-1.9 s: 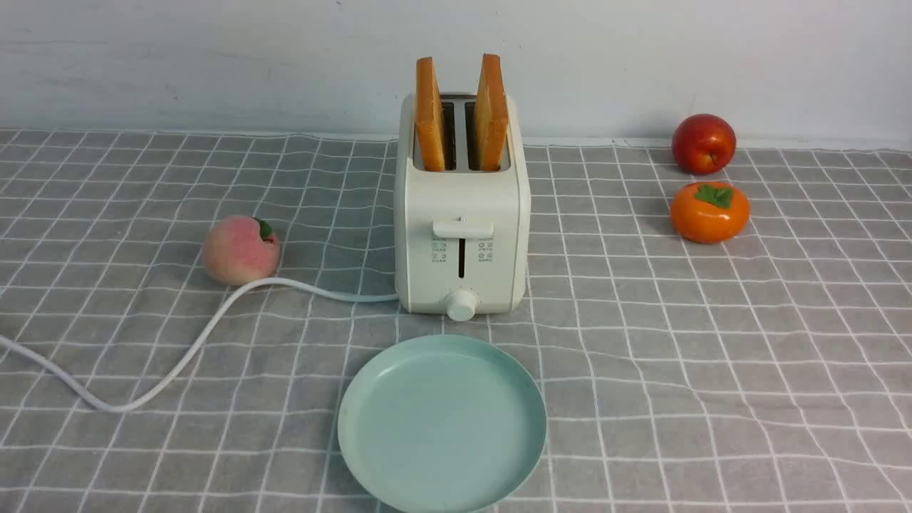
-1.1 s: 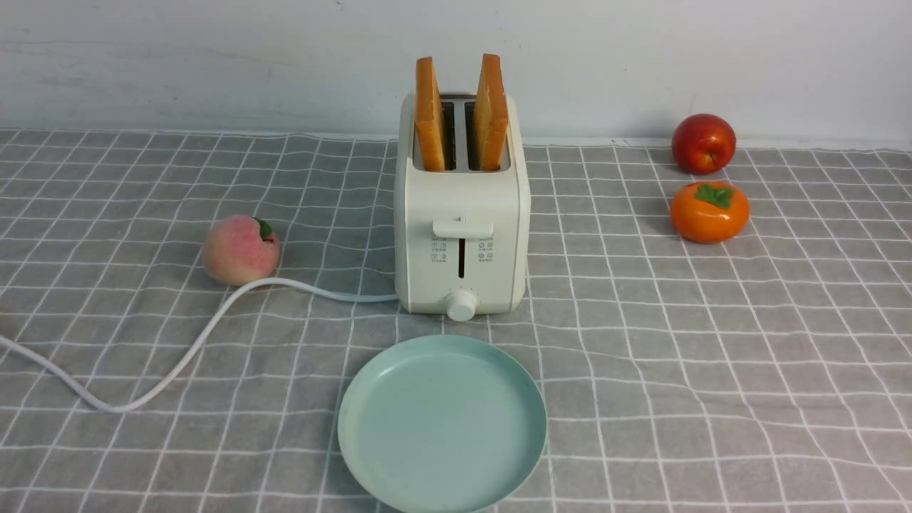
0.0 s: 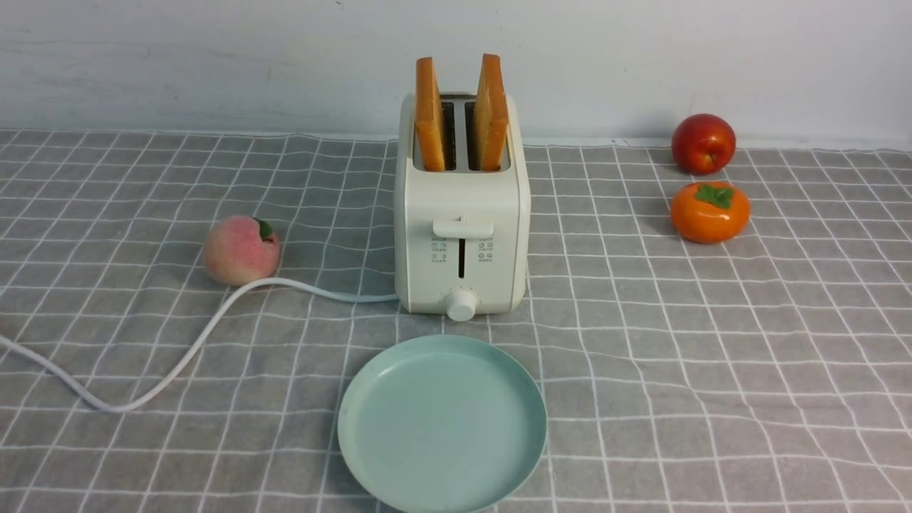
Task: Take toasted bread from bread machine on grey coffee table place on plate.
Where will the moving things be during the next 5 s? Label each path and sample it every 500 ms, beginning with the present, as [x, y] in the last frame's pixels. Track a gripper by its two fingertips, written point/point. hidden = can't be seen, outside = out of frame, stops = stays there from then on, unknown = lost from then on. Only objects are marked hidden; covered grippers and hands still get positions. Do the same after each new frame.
toasted bread slice: [429, 121] [429, 121] [429, 121] [429, 116] [404, 86] [421, 244] [463, 387] [450, 416] [439, 427] stops
robot's left gripper: outside [111, 278]/[111, 278] [350, 85]/[350, 85] [411, 116]/[458, 107] [403, 48]/[413, 47] [359, 249]/[370, 249] [441, 371]/[451, 368] [350, 375]/[387, 378] [234, 360]/[234, 360] [138, 484]/[138, 484] outside
robot's right gripper: outside outside outside outside outside outside outside outside [891, 213]/[906, 216] [562, 130]/[602, 129] [469, 123]/[511, 123]

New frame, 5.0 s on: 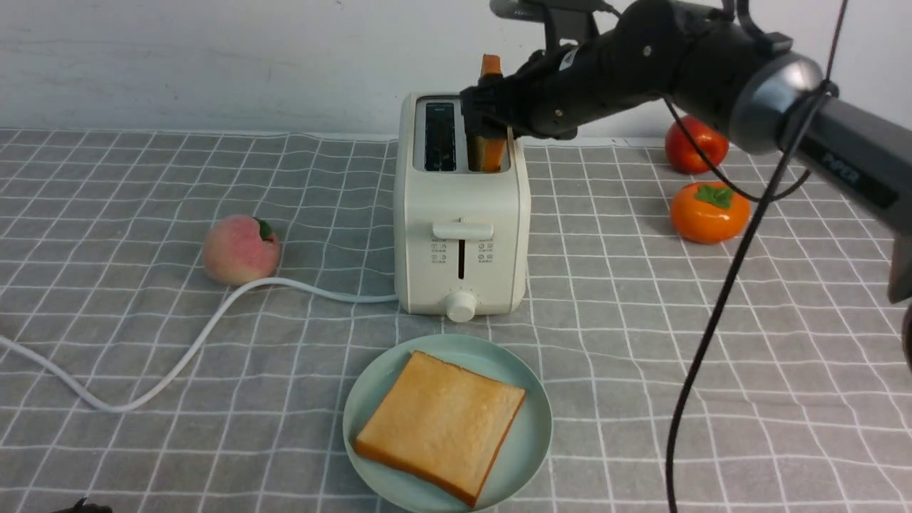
toasted bread slice: [490, 120] [549, 36] [475, 359] [476, 397] [477, 419] stops
robot's left gripper: outside outside outside outside outside [68, 440]/[68, 440] [67, 404]/[67, 404] [77, 417]/[78, 418] [91, 451]/[94, 451] outside outside
robot's right gripper: [469, 123]/[511, 123] outside [490, 301]/[501, 302] [457, 365]/[490, 372] [687, 221]/[736, 211] outside outside outside stops

